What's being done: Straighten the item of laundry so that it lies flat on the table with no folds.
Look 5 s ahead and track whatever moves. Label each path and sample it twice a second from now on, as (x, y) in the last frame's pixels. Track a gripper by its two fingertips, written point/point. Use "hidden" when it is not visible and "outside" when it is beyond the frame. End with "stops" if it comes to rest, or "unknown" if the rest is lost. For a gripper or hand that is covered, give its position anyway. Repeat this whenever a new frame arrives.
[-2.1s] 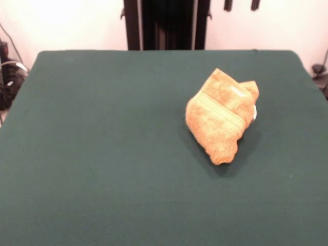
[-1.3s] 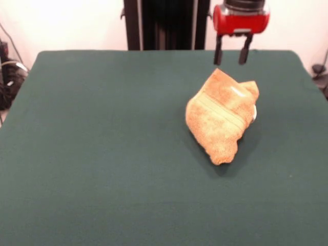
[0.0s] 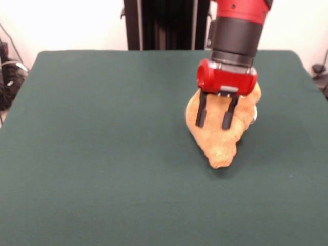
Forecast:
orange towel: (221, 119) (225, 127) (222, 121) (222, 121) (222, 121) (222, 121) (222, 121) (218, 121) (208, 123) (201, 128) (197, 132)
gripper: (225, 128)/(206, 126) (218, 149)/(198, 147) (223, 136)/(202, 133) (231, 116)/(208, 113) (242, 104)/(220, 101) (279, 94)/(258, 91) (294, 86)/(273, 84) (271, 96)/(252, 92) (251, 104)/(232, 100) (237, 101)/(217, 96) (233, 102)/(212, 97)

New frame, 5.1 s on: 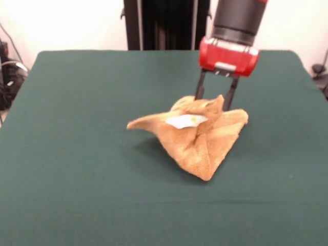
orange towel: (196, 133) (189, 142) (187, 145) (184, 146) (173, 146) (149, 135) (144, 110) (177, 112) (186, 118) (198, 110) (210, 97)
gripper: (220, 112)/(199, 107) (194, 142)/(175, 136) (190, 150)/(171, 144) (182, 150)/(171, 146) (166, 141)/(164, 141) (157, 104)/(155, 102) (165, 55)/(164, 54) (165, 86)/(164, 85) (163, 103)/(162, 102) (188, 92)/(187, 91) (201, 69)/(196, 66)

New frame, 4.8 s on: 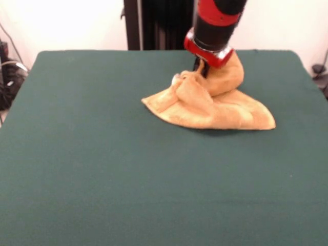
gripper: (199, 79)/(198, 78) (202, 70)/(189, 63) (208, 67)/(194, 60) (226, 41)/(210, 35) (235, 46)/(216, 40) (212, 84)/(190, 75) (188, 117)/(168, 107) (189, 120)/(172, 112) (199, 120)/(181, 112) (207, 114)/(189, 107) (210, 110)/(193, 103)

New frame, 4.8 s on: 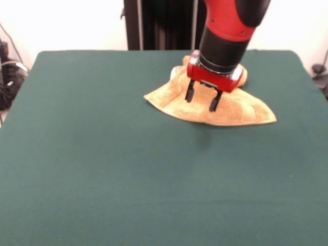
orange towel: (210, 94) (209, 94) (208, 95) (207, 105) (204, 117) (190, 134) (174, 146) (159, 155) (151, 161) stops
gripper: (210, 110)/(192, 103) (207, 113)/(191, 106) (205, 116)/(189, 109) (200, 125)/(184, 117) (193, 146)/(176, 136) (153, 162)/(136, 150) (128, 175)/(111, 162) (104, 168)/(87, 153) (102, 155)/(83, 138) (119, 134)/(101, 121) (168, 112)/(150, 102)

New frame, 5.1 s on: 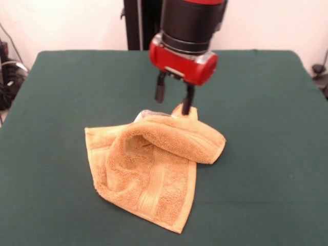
gripper: (183, 113)/(164, 103) (203, 122)/(183, 113) (226, 127)/(205, 118) (209, 136)/(192, 126) (194, 143)/(178, 132) (191, 141)/(176, 129) (179, 84)/(166, 71) (170, 71)/(157, 57) (169, 72)/(151, 57) (156, 82)/(133, 66) (176, 121)/(150, 107)

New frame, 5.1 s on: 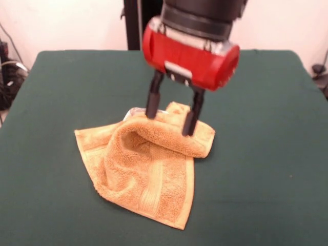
gripper: (184, 135)/(157, 122) (197, 173)/(172, 162) (193, 177)/(171, 167) (194, 156)/(175, 146) (189, 147)/(171, 137) (186, 138)/(167, 127) (169, 151)/(150, 140) (173, 158)/(152, 147) (188, 150)/(167, 139) (190, 155)/(170, 145) (189, 162)/(170, 152)

